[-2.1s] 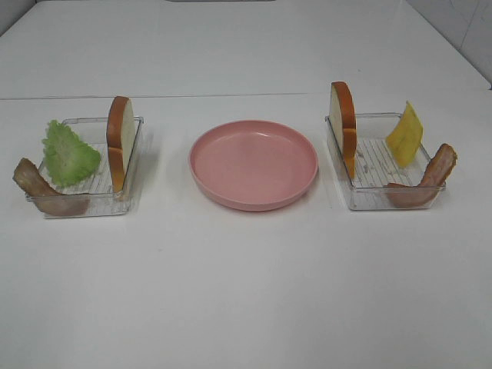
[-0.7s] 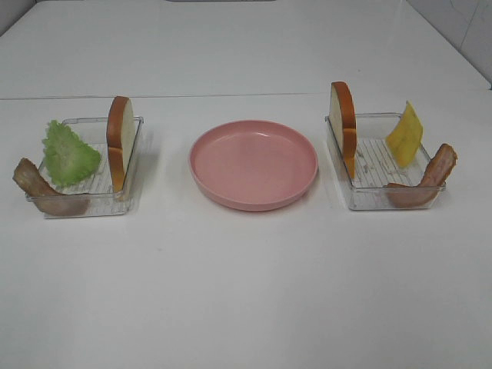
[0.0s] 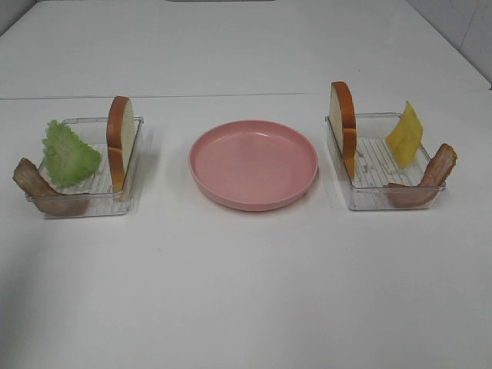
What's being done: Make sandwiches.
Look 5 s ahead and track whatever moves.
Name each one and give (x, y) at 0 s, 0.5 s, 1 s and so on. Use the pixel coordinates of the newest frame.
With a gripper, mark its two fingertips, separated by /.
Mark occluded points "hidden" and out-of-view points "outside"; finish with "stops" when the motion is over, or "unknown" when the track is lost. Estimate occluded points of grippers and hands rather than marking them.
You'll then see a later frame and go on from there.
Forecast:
bread slice: (120, 143) (120, 143) (120, 143) (120, 143) (120, 143) (119, 144) (115, 148) (110, 118) (129, 84) (231, 117) (268, 152)
black robot gripper: outside outside (74, 95)/(147, 96) (84, 111)/(155, 113) (97, 133)/(160, 137) (106, 140)/(150, 143) (107, 139)/(133, 141) (99, 102)/(123, 104) (116, 66)/(142, 67) (217, 101)/(240, 99) (254, 138)/(275, 135)

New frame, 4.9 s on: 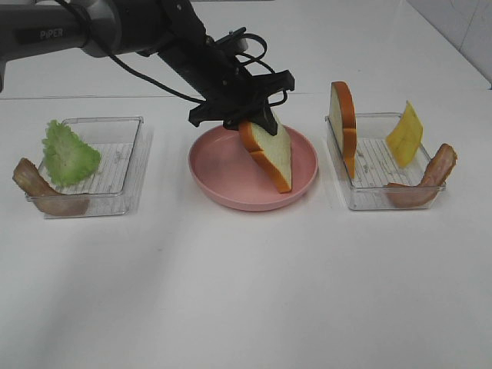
bread slice: (267, 151) (272, 155) (267, 156) (251, 168) stops
black robot gripper: (254, 137)/(274, 134) (256, 141)/(276, 138) (234, 145)/(281, 140) (189, 119)/(241, 120) (155, 65)/(218, 73) (33, 66)/(105, 72) (0, 97)/(60, 98) (9, 138)/(74, 141) (22, 137)/(83, 138) (30, 142)/(80, 143) (43, 142)/(68, 143)

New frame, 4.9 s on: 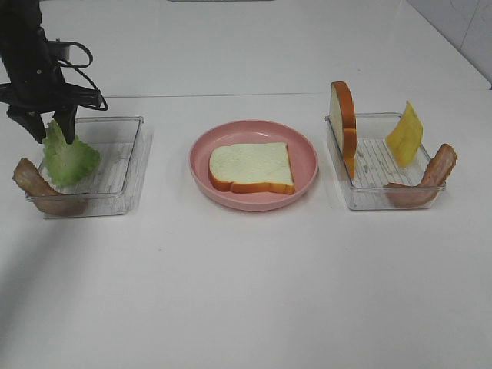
green lettuce leaf: (69, 155) (71, 155) (64, 122) (57, 90) (138, 70) (239, 82) (270, 116) (283, 153) (274, 157) (264, 160) (257, 163)
black robot gripper: (41, 142)/(70, 143) (54, 141)/(58, 142) (50, 107)/(54, 107) (45, 72)/(50, 72) (126, 51)/(131, 50) (230, 66)/(234, 65) (262, 101)/(267, 100) (276, 138)/(281, 138) (257, 138)/(276, 141) (238, 137)/(272, 144) (214, 130)/(262, 141)

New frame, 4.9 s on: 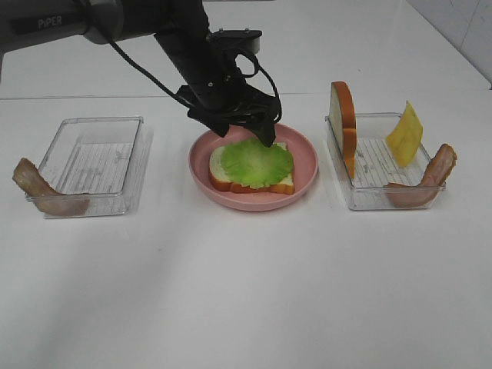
black robot gripper: (223, 136)/(269, 146) (176, 107)/(235, 122) (125, 100)/(190, 115) (68, 126)/(128, 135) (11, 151)/(66, 154) (0, 165)/(55, 169) (0, 175)/(57, 181) (6, 176)/(50, 180) (11, 176)/(44, 179) (17, 176)/(38, 178) (25, 177)/(33, 178)

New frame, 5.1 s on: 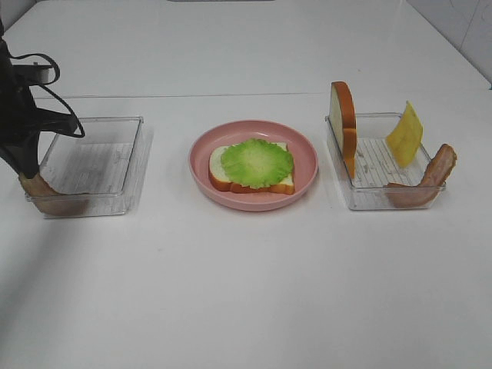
bacon strip: (48, 193) (45, 165) (78, 99) (154, 77) (225, 102) (286, 125) (292, 144) (281, 147) (271, 150) (265, 155) (263, 157)
black robot gripper: (27, 177)/(32, 178) (33, 147)/(38, 148) (69, 80)/(74, 80) (145, 58)/(150, 57) (217, 83)/(223, 82) (281, 109)/(287, 107) (290, 130)/(295, 129) (272, 131)/(276, 132) (253, 133)/(258, 134) (241, 141)/(245, 143) (239, 143)/(244, 144)

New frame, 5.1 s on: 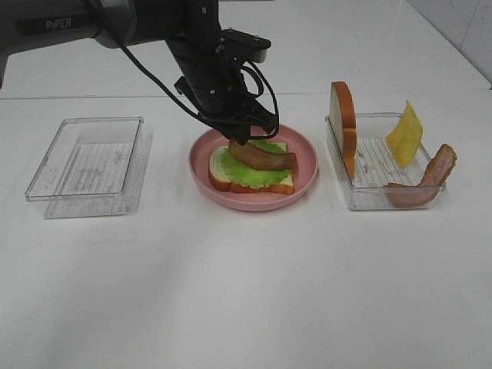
black robot gripper: (238, 142)/(244, 144) (211, 128)/(264, 150) (123, 99)/(166, 113) (35, 70)/(68, 76) (0, 57)/(15, 59) outside outside outside outside outside outside

